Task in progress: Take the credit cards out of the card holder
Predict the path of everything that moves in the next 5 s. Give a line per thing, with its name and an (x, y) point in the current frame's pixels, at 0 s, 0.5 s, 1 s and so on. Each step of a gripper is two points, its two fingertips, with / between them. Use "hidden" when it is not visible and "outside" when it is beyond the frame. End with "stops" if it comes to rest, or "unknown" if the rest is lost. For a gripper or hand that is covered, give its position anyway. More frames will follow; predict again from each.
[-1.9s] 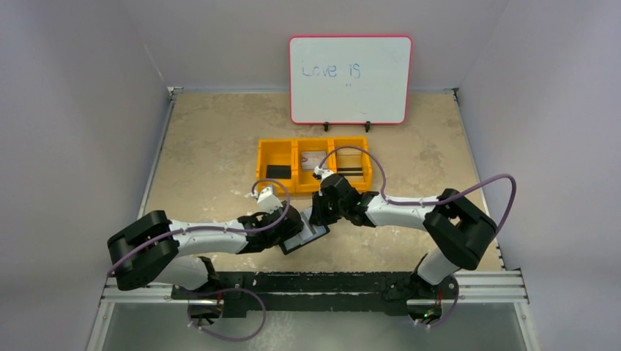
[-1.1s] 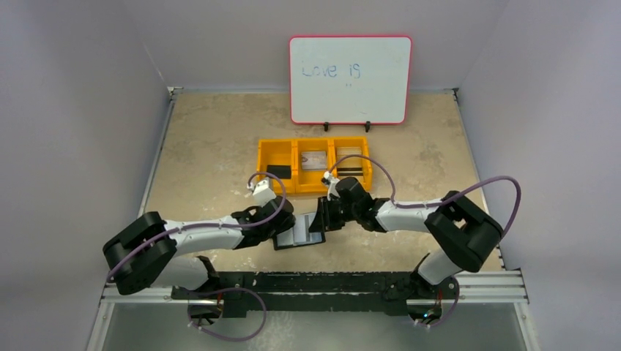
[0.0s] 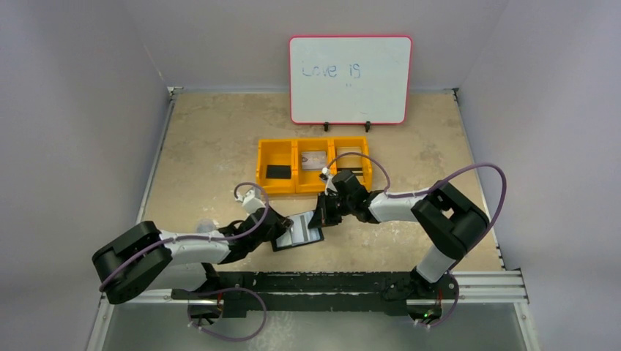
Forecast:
robot's left gripper: (292, 222)/(293, 221) (288, 222)/(288, 222) (286, 225)/(286, 224) (286, 225)/(287, 225) (288, 230)/(291, 228) (293, 230)/(293, 229) (288, 232)/(289, 232) stops
robot's right gripper: (308, 226)/(308, 226) (307, 226)/(307, 226) (306, 225)/(306, 225) (301, 220)/(301, 220) (302, 218)/(302, 218) (302, 216)/(302, 216) (302, 215)/(302, 215) (302, 215)/(302, 215) (302, 213)/(307, 212) (295, 226)/(299, 224) (294, 227)/(298, 226)

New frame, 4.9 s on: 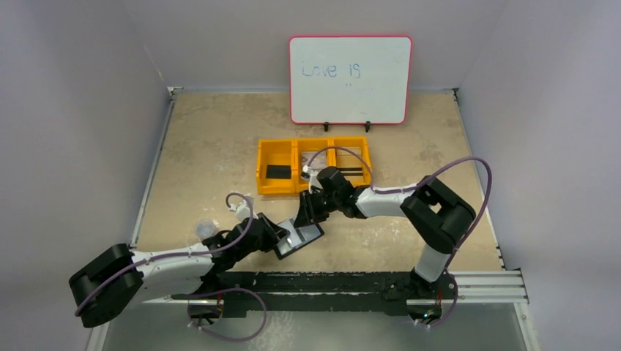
robot's left gripper: (285, 232)/(288, 231) (278, 233)/(284, 230) (255, 215)/(265, 210) (224, 208)/(237, 199) (243, 205)/(258, 198) (280, 222)/(292, 218) (284, 235)/(295, 230) stops
robot's right gripper: (294, 226)/(298, 225) (301, 230)/(306, 229) (306, 233)/(311, 230) (314, 233)/(319, 227) (304, 217)/(308, 214) (304, 231)/(307, 230) (307, 238)/(311, 237) (307, 241)/(307, 241) stops

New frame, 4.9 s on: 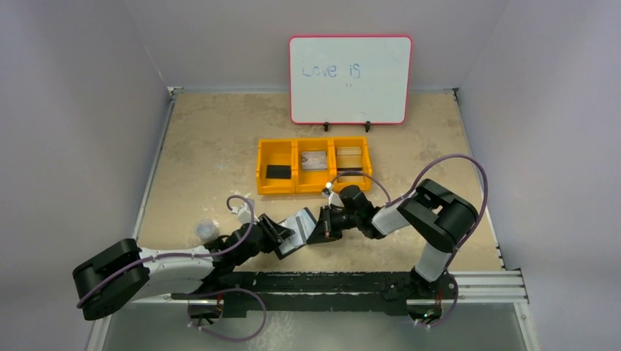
grey card with black stripe: (296, 230) (297, 230) (295, 231) (292, 229) (289, 228) (286, 230) stops
robot's left gripper: (288, 234)/(293, 231) (291, 233)/(294, 231) (289, 233)/(290, 233) (284, 233)/(285, 232) (281, 232)/(282, 232) (278, 234)/(279, 234) (277, 236)/(277, 236) (277, 236)/(278, 236) (277, 236)/(277, 236) (274, 231)/(280, 228) (273, 233)/(281, 228)
robot's right gripper: (306, 241)/(306, 241) (306, 243)/(306, 243) (306, 242)/(306, 242) (304, 233)/(304, 233) (308, 233)/(308, 233) (309, 232)/(309, 232) (309, 223)/(312, 223) (286, 214)/(290, 213) (292, 216)/(295, 216) (293, 215)/(298, 214) (291, 228)/(295, 226)

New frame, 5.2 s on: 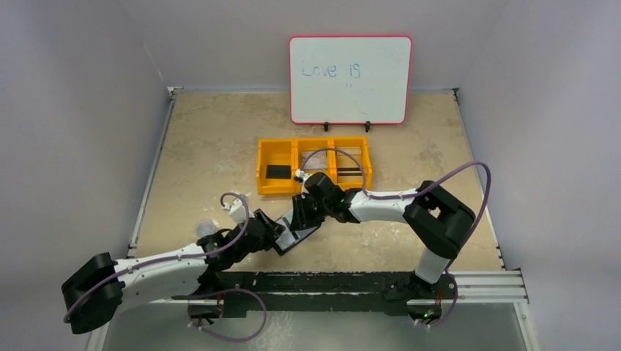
grey card with black stripe: (285, 231) (285, 232) (283, 233) (280, 233) (278, 233) (276, 234) stops
robot's left gripper: (275, 233)/(283, 228) (275, 232)/(283, 227) (270, 232)/(278, 227) (260, 232)/(273, 224) (265, 226)/(273, 221) (266, 232)/(273, 228) (267, 232)/(271, 230) (267, 232)/(268, 231) stops
robot's right gripper: (292, 228)/(297, 226) (288, 230)/(292, 229) (286, 233)/(290, 232) (284, 233)/(288, 232) (282, 233)/(286, 232) (279, 232)/(283, 231) stops

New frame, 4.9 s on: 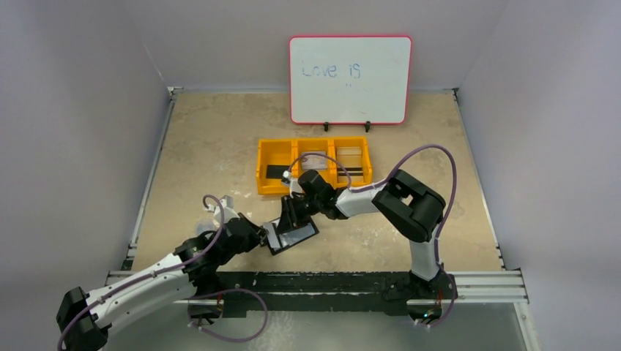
grey card with black stripe: (273, 235) (273, 235) (270, 227) (269, 209) (278, 193) (284, 192) (285, 192) (286, 191) (298, 174) (319, 143) (310, 161)
robot's left gripper: (266, 231)/(266, 231) (270, 231)/(270, 230) (269, 232)/(269, 232) (267, 207)/(268, 207) (279, 190)/(280, 190) (285, 190)/(286, 190) (285, 189)/(286, 189) (288, 190)/(289, 190) (266, 186)/(278, 186) (243, 191)/(259, 185) (235, 195)/(253, 188)
robot's right gripper: (276, 233)/(279, 232) (276, 233)/(279, 232) (275, 232)/(279, 232) (290, 182)/(298, 179) (298, 182)/(305, 177) (291, 187)/(292, 182) (290, 190)/(290, 187) (291, 190)/(291, 190) (290, 181)/(290, 181) (320, 145)/(320, 145) (317, 150)/(317, 150)

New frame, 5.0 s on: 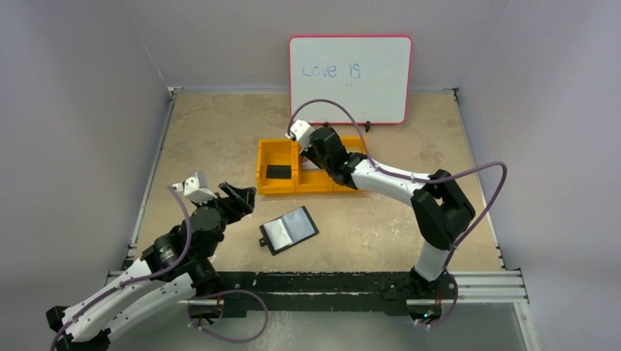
robot's left gripper: (236, 195)/(254, 188) (227, 197)/(244, 189) (215, 199)/(232, 190) (208, 200)/(224, 191) (208, 200)/(224, 190) (208, 200)/(224, 190) (208, 200)/(224, 190) (211, 200)/(228, 191) (245, 203)/(265, 197) (255, 225)/(271, 218) (256, 234)/(271, 228)
robot's right gripper: (317, 149)/(317, 149) (317, 155)/(317, 155) (313, 150)/(313, 150) (314, 150)/(314, 150) (313, 148)/(313, 148) (313, 149)/(313, 149) (314, 154)/(315, 149) (307, 141)/(312, 133) (301, 188)/(321, 182) (293, 225)/(303, 223) (294, 226)/(306, 223)

